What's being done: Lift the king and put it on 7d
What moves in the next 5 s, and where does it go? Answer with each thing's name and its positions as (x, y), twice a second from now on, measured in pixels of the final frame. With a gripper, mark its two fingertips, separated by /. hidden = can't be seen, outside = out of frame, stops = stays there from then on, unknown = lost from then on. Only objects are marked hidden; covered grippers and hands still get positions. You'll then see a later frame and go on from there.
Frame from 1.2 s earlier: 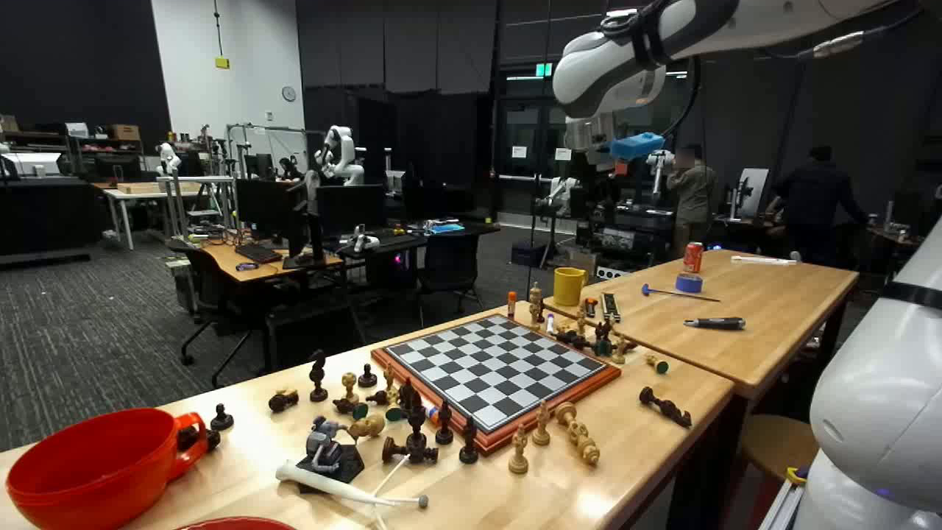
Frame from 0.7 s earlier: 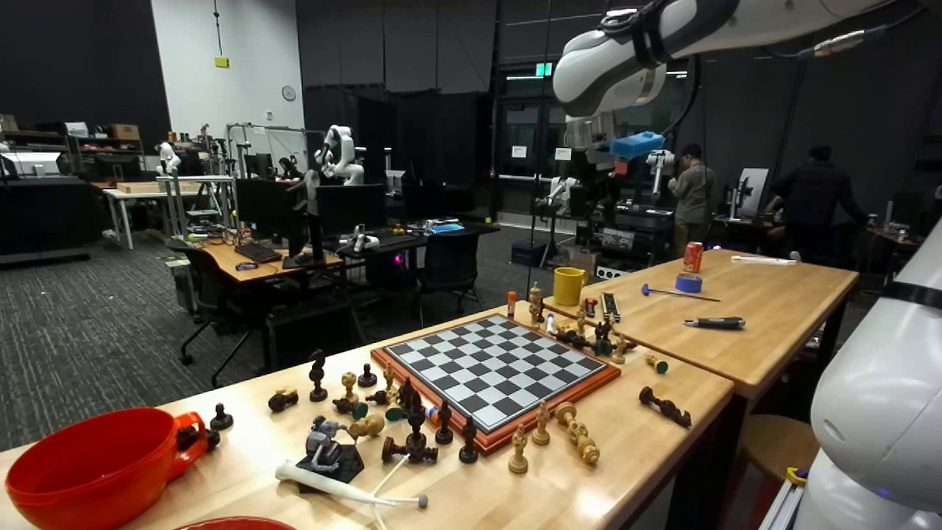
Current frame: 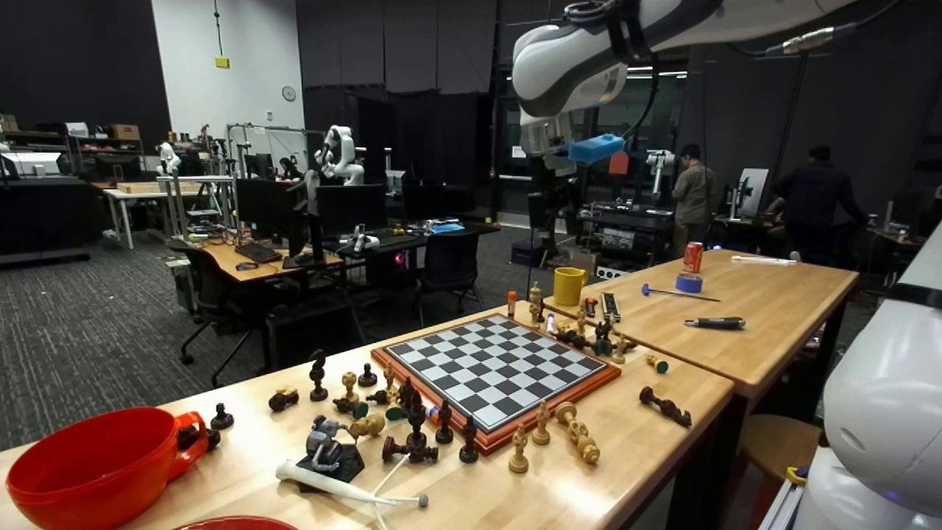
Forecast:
gripper: (573, 236)/(552, 251) (531, 253)/(504, 267) (495, 276)/(464, 292) (493, 279)/(462, 295) (485, 295)/(456, 314) (468, 314)/(442, 336) (452, 333)/(428, 357) (444, 350)/(422, 376) (439, 367)/(417, 394) (436, 383)/(415, 411) (434, 388)/(413, 416)

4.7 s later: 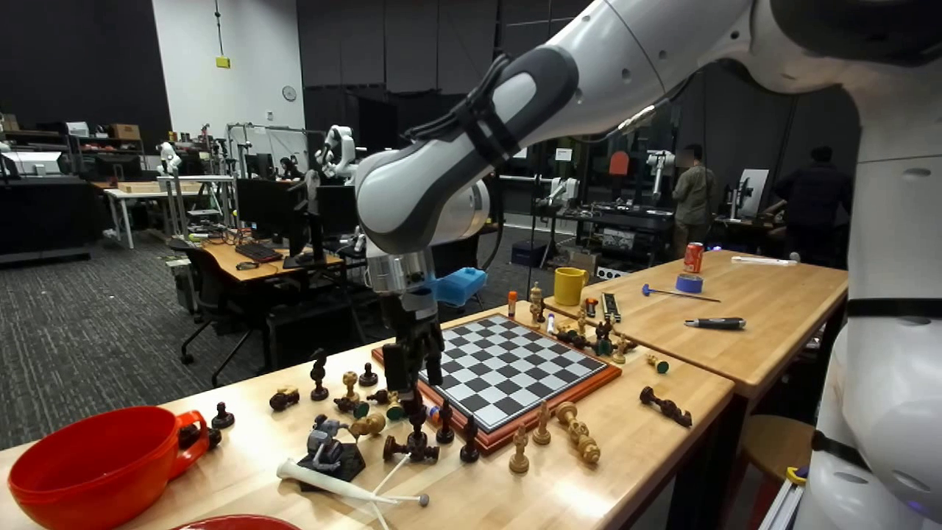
dark wooden chess king: (417, 423) (417, 423) (417, 423) (413, 420) (415, 383) (428, 331) (460, 303) (494, 309) (512, 337) (517, 357) (517, 364)
dark wooden chess piece: (409, 452) (409, 452) (409, 452) (397, 469) (396, 472) (407, 462) (424, 448) (435, 442) stops
gripper: (435, 386)/(415, 414) (431, 387)/(411, 414) (425, 396)/(412, 415) (420, 404)/(416, 410) (418, 373)/(415, 378) (432, 317)/(429, 323) (466, 288)/(463, 292) (501, 297)/(497, 301) (519, 328)/(514, 332) (524, 347)/(519, 350) (523, 354)/(518, 358)

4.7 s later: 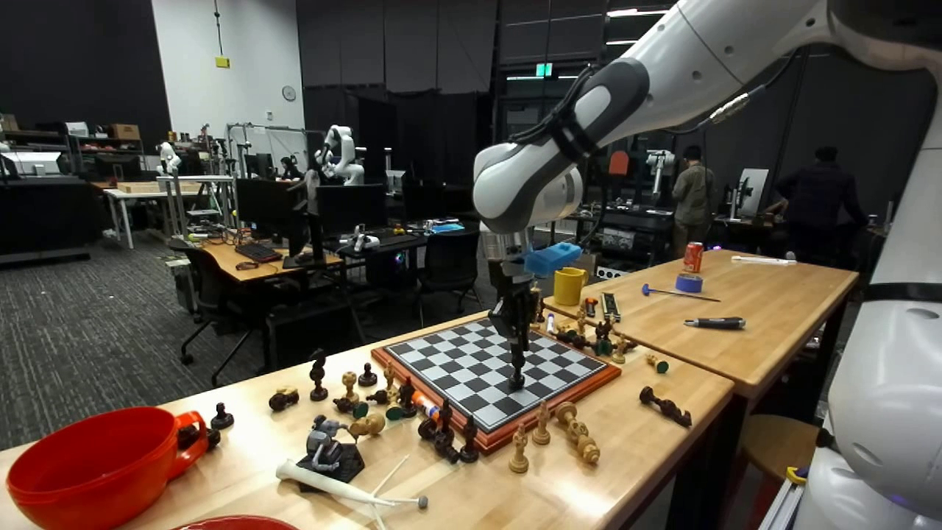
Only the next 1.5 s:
gripper: (523, 352)/(518, 355) (525, 352)/(516, 359) (524, 313)/(500, 328) (529, 259)/(496, 272)

